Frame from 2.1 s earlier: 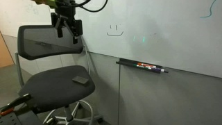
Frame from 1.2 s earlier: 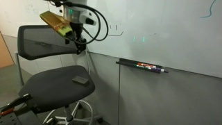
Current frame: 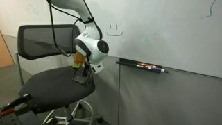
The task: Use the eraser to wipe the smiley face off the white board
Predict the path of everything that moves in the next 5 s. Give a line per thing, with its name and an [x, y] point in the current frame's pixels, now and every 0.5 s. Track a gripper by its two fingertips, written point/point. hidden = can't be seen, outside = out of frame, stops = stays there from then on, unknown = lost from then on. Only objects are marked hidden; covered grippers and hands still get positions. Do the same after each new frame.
dark gray whiteboard eraser: [80, 80] [80, 80] [80, 80] [80, 80] [80, 80] [80, 80] [75, 78] [81, 72] [100, 64] [106, 51] [110, 37]
gripper: [83, 75]/[85, 65] [79, 76]/[85, 68] [77, 74]/[84, 69] [74, 78]/[83, 73] [74, 84]/[83, 79] [78, 84]/[83, 80] [75, 82]/[78, 78] [82, 74]/[83, 71] [102, 66]/[100, 64] [112, 52]/[107, 52] [114, 36]/[108, 36]

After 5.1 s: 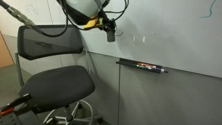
dark gray whiteboard eraser: [111, 33] [111, 32] [111, 31] [109, 32] [106, 37] [112, 35] [117, 32] [112, 34] [112, 32] [118, 27] [114, 28]
gripper: [114, 32]/[108, 33] [114, 27]/[108, 28] [114, 28]/[108, 29] [113, 30]/[107, 31] [106, 38]/[100, 39] [114, 33]/[108, 35] [125, 27]/[119, 29] [116, 32]/[111, 34] [112, 32]/[107, 35] [121, 24]/[115, 27] [116, 25]/[111, 28]

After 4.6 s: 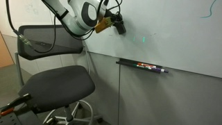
dark gray whiteboard eraser: [120, 26] [113, 28] [108, 29] [119, 25] [125, 25] [115, 40] [104, 53] [94, 63] [84, 72] [77, 77] [76, 78]
gripper: [122, 23]/[116, 26] [114, 26]/[109, 29] [110, 27]/[105, 30] [121, 19]/[115, 23] [129, 21]/[123, 24] [120, 40]/[114, 41] [104, 52]/[98, 53] [90, 66]/[84, 65] [86, 74]/[80, 72] [81, 79]/[75, 76] [81, 74]/[72, 69]

